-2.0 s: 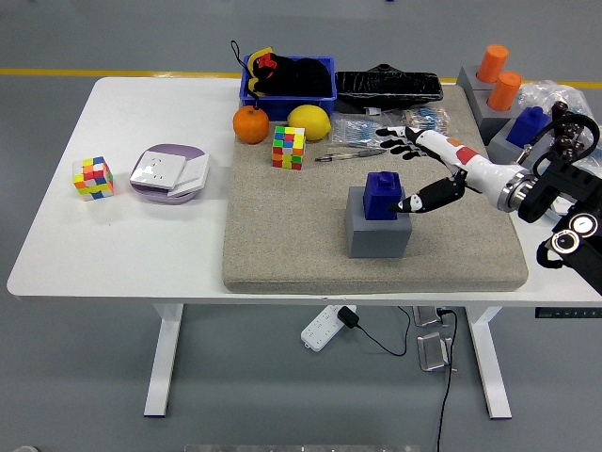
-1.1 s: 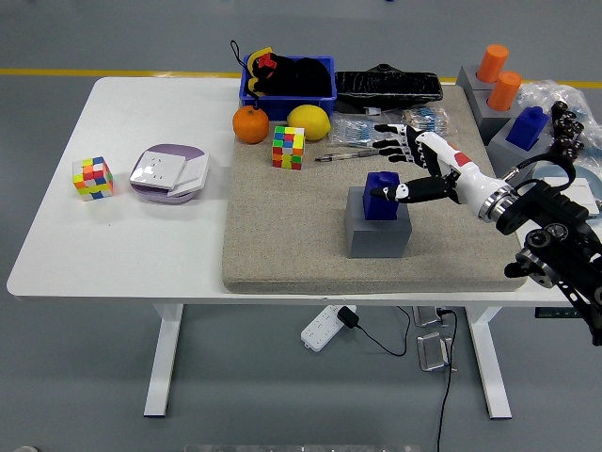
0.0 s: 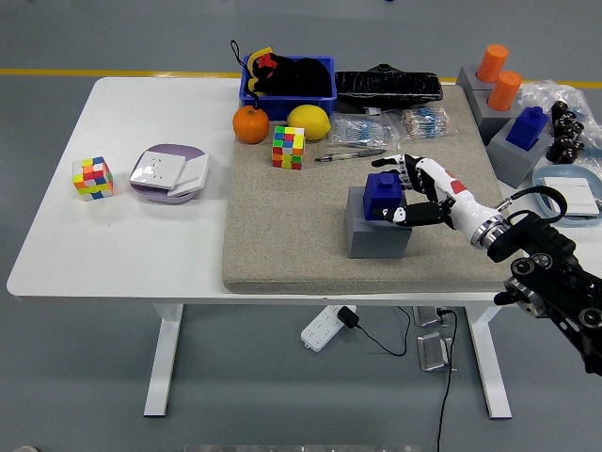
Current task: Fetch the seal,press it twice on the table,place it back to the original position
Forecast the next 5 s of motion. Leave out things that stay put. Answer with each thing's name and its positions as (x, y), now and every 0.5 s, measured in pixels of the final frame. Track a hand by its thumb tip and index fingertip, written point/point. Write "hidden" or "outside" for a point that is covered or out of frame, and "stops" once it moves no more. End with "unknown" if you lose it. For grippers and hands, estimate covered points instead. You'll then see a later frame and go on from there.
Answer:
blue square seal: (383, 196) (384, 192) (396, 177) (456, 163) (459, 206) (453, 214) (441, 183) (394, 159) (363, 184) (372, 187) (379, 190)
black and white robot hand: (373, 212)/(372, 163) (375, 202)/(374, 163) (387, 189)/(387, 146) (452, 178)/(448, 133) (455, 219)/(453, 179) (448, 225)/(446, 186) (436, 197)/(434, 154) (384, 172)/(385, 126) (355, 197)/(351, 153) (362, 200)/(359, 157) (369, 202)/(367, 159)

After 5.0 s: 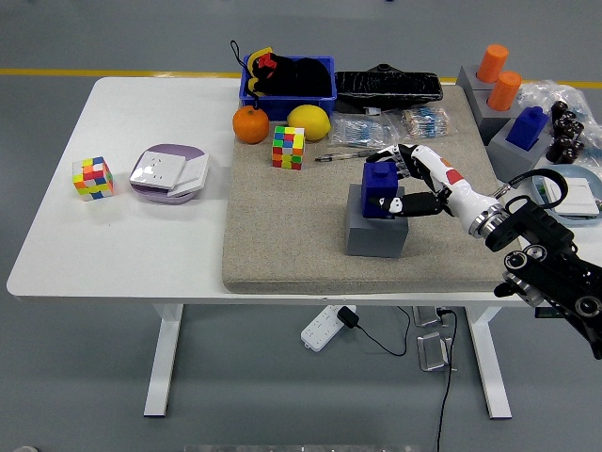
black and white robot hand: (369, 202)/(367, 159) (370, 205)/(367, 165) (369, 206)/(366, 166) (368, 207)/(365, 168) (366, 220)/(362, 164) (366, 202)/(374, 142) (432, 181)/(446, 132) (495, 180)/(514, 144) (528, 188)/(549, 158) (537, 196)/(557, 168) (539, 200)/(558, 173)

